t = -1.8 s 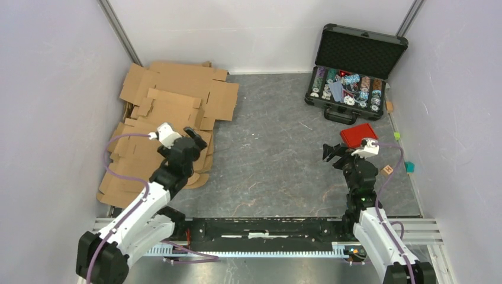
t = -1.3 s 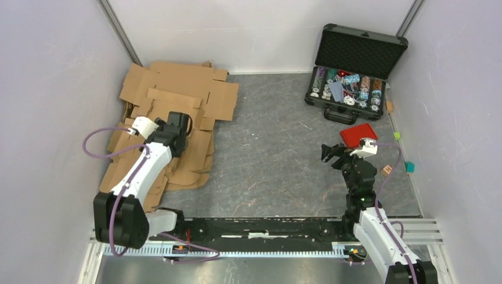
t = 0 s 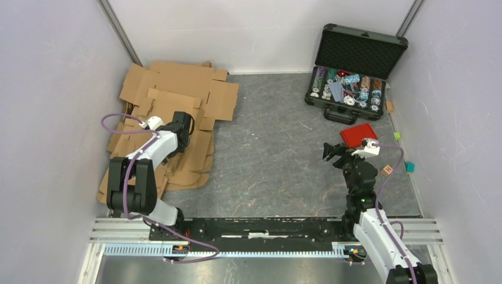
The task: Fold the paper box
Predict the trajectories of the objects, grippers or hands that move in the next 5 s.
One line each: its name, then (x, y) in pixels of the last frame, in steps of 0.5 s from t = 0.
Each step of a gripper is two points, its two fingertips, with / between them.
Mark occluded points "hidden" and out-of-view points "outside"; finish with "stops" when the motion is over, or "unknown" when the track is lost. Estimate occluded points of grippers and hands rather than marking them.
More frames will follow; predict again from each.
small brown cardboard box blank: (190, 153) (188, 154) (186, 155) (191, 157) (227, 157) (256, 157) (260, 158) (260, 158) (261, 158) (263, 158) (265, 160)
robot's left gripper: (159, 160)/(170, 148) (174, 153)/(182, 145) (188, 143)/(189, 142) (192, 134)/(192, 134) (246, 142)/(246, 142) (266, 132)/(284, 129) (228, 137)/(245, 135) (225, 148)/(237, 146) (233, 147)/(241, 146) (240, 146)/(240, 146) (244, 145)/(244, 145)
robot's right gripper: (326, 143)/(343, 148) (326, 143)/(343, 148) (326, 143)/(344, 148) (325, 143)/(343, 148) (322, 144)/(341, 148) (311, 149)/(328, 149) (289, 155)/(303, 150) (279, 143)/(293, 140) (276, 151)/(290, 146) (279, 148)/(294, 144) (279, 148)/(295, 141)

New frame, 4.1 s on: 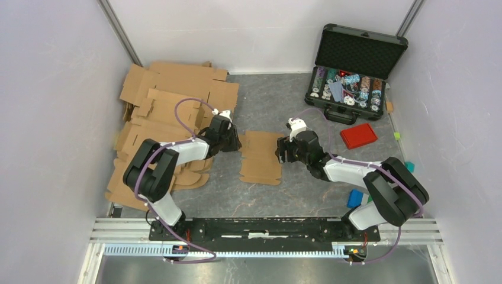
small brown cardboard box blank: (261, 158) (263, 159) (266, 160) (270, 163) (270, 166) (268, 168) (265, 170) (267, 169) (273, 160) (268, 150) (266, 144)
robot's left gripper: (237, 146)/(241, 146) (239, 147)/(239, 147) (245, 146)/(245, 146) (249, 146)/(249, 146) (249, 148)/(249, 148) (246, 147)/(246, 147) (246, 147)/(246, 147) (238, 147)/(251, 150) (244, 152)/(255, 155) (249, 150)/(249, 150) (246, 147)/(246, 147)
robot's right gripper: (277, 152)/(291, 147) (280, 147)/(295, 142) (277, 148)/(292, 140) (262, 143)/(272, 128) (265, 151)/(271, 138) (269, 152)/(271, 147) (272, 151)/(272, 151) (281, 150)/(281, 150) (290, 146)/(290, 146) (289, 147)/(292, 145) (284, 157)/(297, 150)

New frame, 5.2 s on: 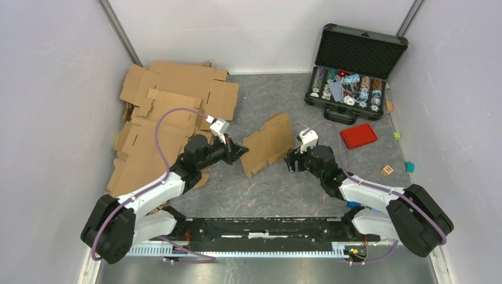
small brown cardboard box blank: (267, 144) (267, 141) (269, 146) (269, 149) (269, 149) (269, 149) (270, 149) (275, 156) (279, 160) stops
robot's left gripper: (248, 149)/(248, 149) (245, 147)/(245, 147) (248, 150)/(248, 150) (249, 151)/(249, 151) (250, 150)/(250, 150) (249, 149)/(249, 149) (250, 148)/(250, 148) (259, 160)/(259, 160) (263, 167)/(263, 167) stops
robot's right gripper: (285, 157)/(300, 150) (285, 155)/(302, 148) (287, 156)/(302, 148) (283, 158)/(285, 158) (281, 162)/(282, 161) (278, 167)/(281, 166) (279, 168)/(280, 167) (281, 171)/(283, 169) (287, 169)/(294, 165) (302, 162)/(317, 158) (297, 167)/(311, 163)

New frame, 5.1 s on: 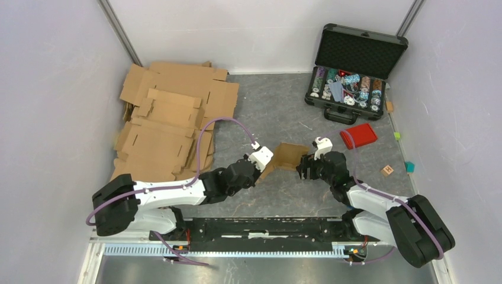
robot's right gripper: (296, 167)/(311, 163) (293, 168)/(303, 164) (296, 165)/(306, 162) (300, 165)/(305, 163) (295, 168)/(303, 165) (290, 171)/(301, 165) (291, 170)/(303, 165) (292, 171)/(305, 165) (292, 172)/(306, 165) (292, 172)/(304, 166) (288, 173)/(301, 166)

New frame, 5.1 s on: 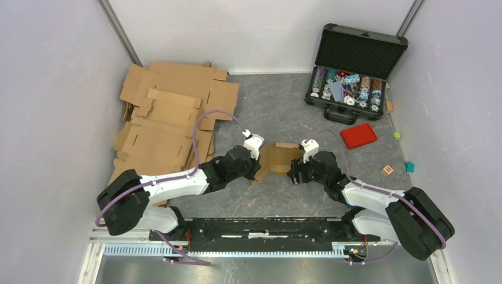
small brown cardboard box blank: (278, 161) (278, 158) (278, 158) (279, 157) (279, 156) (280, 155) (281, 154) (281, 152) (280, 152) (278, 149) (282, 151)
robot's left gripper: (260, 166)/(260, 166) (263, 166)/(263, 166) (261, 167)/(261, 167) (261, 165)/(261, 165) (261, 165)/(261, 165) (263, 165)/(263, 165) (265, 163)/(265, 163) (266, 162)/(266, 162) (266, 163)/(266, 163) (264, 159)/(264, 159) (267, 156)/(267, 156)
robot's right gripper: (287, 173)/(301, 166) (288, 170)/(298, 165) (290, 167)/(299, 164) (293, 164)/(300, 163) (295, 166)/(297, 166) (295, 168)/(295, 168) (295, 166)/(295, 167) (294, 162)/(295, 163) (295, 163)/(295, 163) (294, 160)/(294, 160) (295, 158)/(295, 158)

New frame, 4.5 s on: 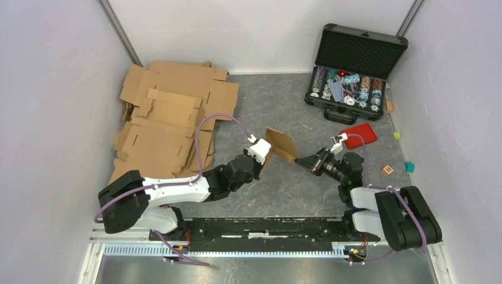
small brown cardboard box blank: (278, 149) (283, 151) (286, 153) (286, 152) (281, 153) (280, 156) stops
robot's left gripper: (265, 159)/(265, 159) (267, 156)/(267, 156) (266, 167)/(266, 167) (266, 167)/(266, 167) (258, 165)/(258, 165) (264, 170)/(264, 170) stops
robot's right gripper: (294, 160)/(294, 160) (295, 157)/(295, 157) (295, 152)/(295, 152) (301, 144)/(310, 144) (301, 154)/(313, 152) (300, 154)/(311, 149) (301, 155)/(308, 152) (304, 153)/(306, 152) (304, 155)/(307, 153) (304, 153)/(307, 153) (302, 157)/(305, 156)

